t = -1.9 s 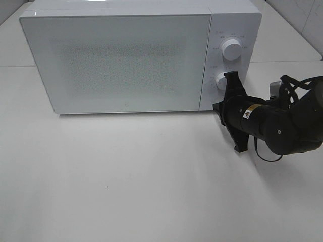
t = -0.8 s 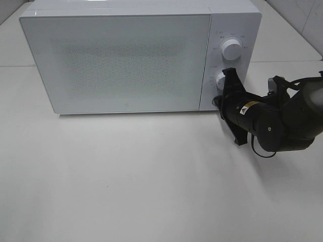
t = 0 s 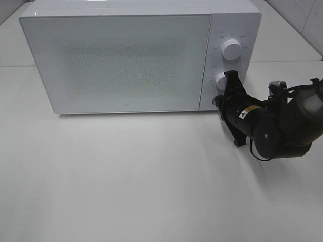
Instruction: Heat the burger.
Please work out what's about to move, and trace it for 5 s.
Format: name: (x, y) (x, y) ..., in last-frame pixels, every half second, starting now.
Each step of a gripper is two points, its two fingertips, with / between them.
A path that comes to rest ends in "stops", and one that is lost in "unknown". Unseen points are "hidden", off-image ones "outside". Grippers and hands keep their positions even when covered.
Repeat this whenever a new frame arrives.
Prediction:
white microwave door: (121, 65) (121, 65) (119, 70) (107, 93) (83, 110) (75, 113) stops
right gripper: (215, 98)/(216, 102) (214, 98)/(216, 102) (214, 98)/(215, 102) (213, 98)/(215, 102) (213, 98)/(215, 102) (215, 98)/(216, 102) (220, 101)/(222, 105) (232, 109)/(233, 113) (240, 108)/(247, 124) (233, 119)/(246, 137) (232, 121)/(250, 127)

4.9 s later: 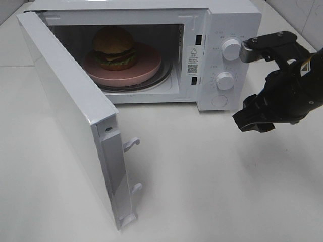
right gripper: (235, 118)/(252, 126) (221, 131)/(242, 129) (172, 126)/(192, 122) (156, 119)/(175, 112) (140, 111)/(157, 102) (131, 107)/(149, 98) (124, 102)/(139, 94) (125, 95)/(140, 86) (130, 92)/(143, 83) stops

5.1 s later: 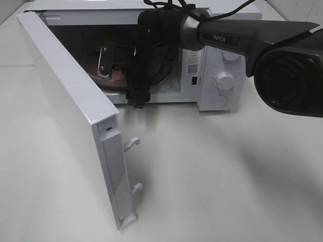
burger: (114, 48) (114, 48) (128, 48) (130, 50) (132, 56) (132, 63) (130, 68) (134, 64) (143, 51) (167, 44) (234, 38)
pink plate: (122, 65) (123, 65) (134, 66) (136, 68) (137, 74) (138, 80) (140, 87) (143, 86) (149, 77) (176, 71) (238, 70)
right gripper: (131, 94)/(140, 82) (132, 89)/(135, 82) (134, 88)/(135, 83) (134, 91)/(136, 86) (137, 97)/(138, 92) (142, 104)/(143, 99) (148, 112)/(150, 106) (158, 113)/(159, 107) (172, 108)/(174, 101) (208, 109)/(209, 102) (283, 111)/(284, 103)

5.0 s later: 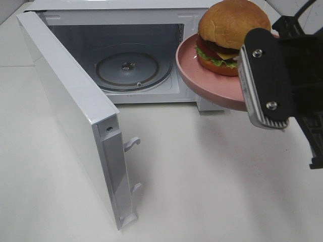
burger: (234, 38) (280, 46) (316, 80) hidden hidden hidden hidden hidden hidden hidden hidden
pink plate: (238, 70) (283, 83) (316, 113) hidden hidden hidden hidden hidden hidden hidden hidden
right gripper: (283, 111)/(284, 103) (322, 133)/(322, 125) outside outside outside outside outside (313, 188)/(322, 183) (311, 181)/(322, 176) (304, 157)/(321, 165) (304, 146)/(315, 165)

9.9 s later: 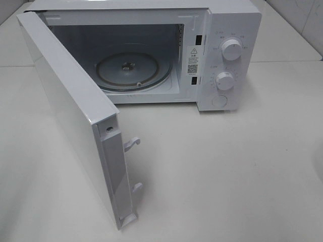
white microwave door: (75, 113) (75, 113) (75, 113) (75, 113) (99, 97) (117, 79) (120, 70) (121, 67) stops
left gripper: outside outside outside (40, 81)/(40, 103) (53, 76)/(56, 97) (74, 66)/(79, 85) (96, 64)/(104, 81) (116, 67)/(125, 83) (131, 65)/(139, 82) (157, 55)/(165, 73) (174, 47)/(183, 67)

